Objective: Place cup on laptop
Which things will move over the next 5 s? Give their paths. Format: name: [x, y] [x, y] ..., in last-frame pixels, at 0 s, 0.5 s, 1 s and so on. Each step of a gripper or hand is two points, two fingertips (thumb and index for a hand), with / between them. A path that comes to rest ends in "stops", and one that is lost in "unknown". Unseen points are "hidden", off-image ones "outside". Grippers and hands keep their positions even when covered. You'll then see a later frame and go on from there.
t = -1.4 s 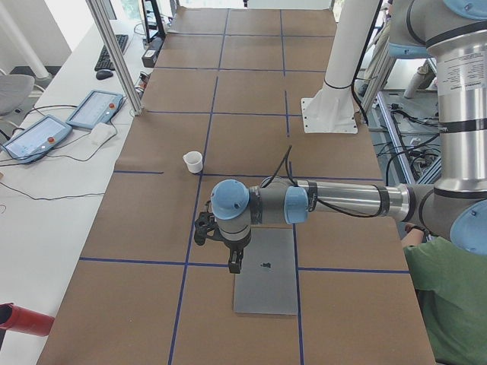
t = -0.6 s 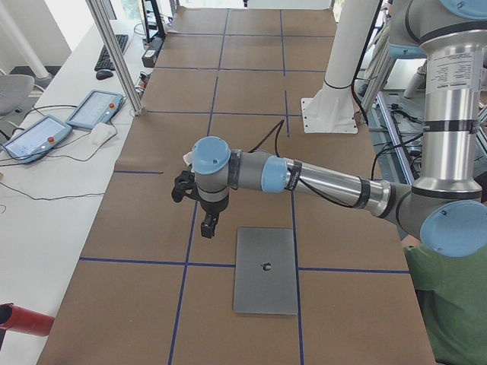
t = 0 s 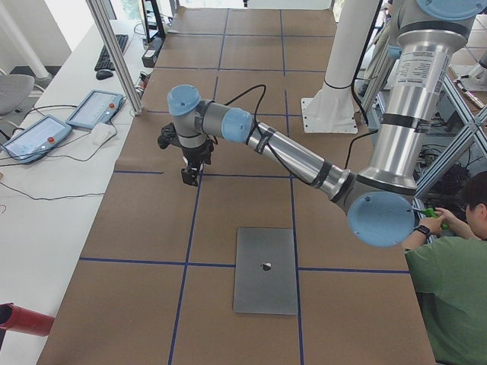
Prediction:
white cup with handle: hidden hidden hidden [193, 162] [193, 162] [193, 162] [194, 162] [193, 162] [183, 160] [184, 171] [205, 201]
human hand on the left: [440, 223]/[443, 217] [439, 227]/[439, 222] [438, 231]/[435, 227] [437, 234]/[432, 230] stops
human hand on the right: [437, 214]/[435, 209] [437, 220]/[430, 217] [436, 225]/[426, 224] [436, 230]/[423, 230] stops
robot's left gripper: [195, 185]/[208, 165] [204, 154]/[212, 137] [199, 150]/[205, 134] [181, 153]/[188, 138] [173, 163]/[181, 148] [180, 166]/[187, 151] [181, 168]/[188, 155] [184, 163]/[185, 160] [169, 159]/[170, 157] [165, 168]/[166, 165] [191, 210]/[192, 206]

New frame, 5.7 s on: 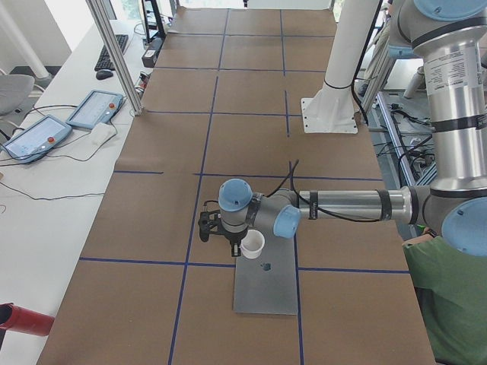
white cup with handle: [252, 244] [256, 256] [258, 263] stops
robot's left gripper: [234, 249]/[234, 245] [240, 270]/[239, 265] [243, 267]/[243, 262] [245, 264]/[244, 260] [246, 266]/[246, 261] [247, 271]/[246, 256] [243, 265]/[242, 241] [231, 254]/[233, 230] [220, 258]/[225, 232] [219, 263]/[223, 235] [233, 271]/[234, 243]

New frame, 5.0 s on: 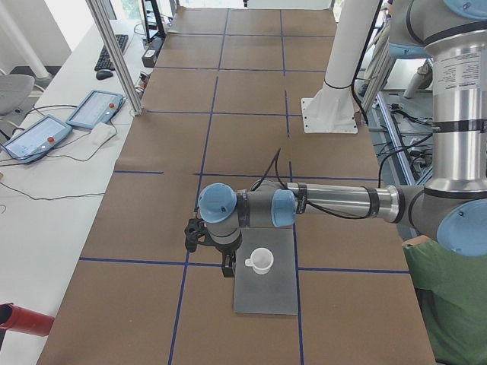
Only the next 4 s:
robot's left gripper: [233, 271]/[234, 243] [237, 270]/[238, 242] [231, 266]/[235, 238] [228, 265]/[232, 237] stops

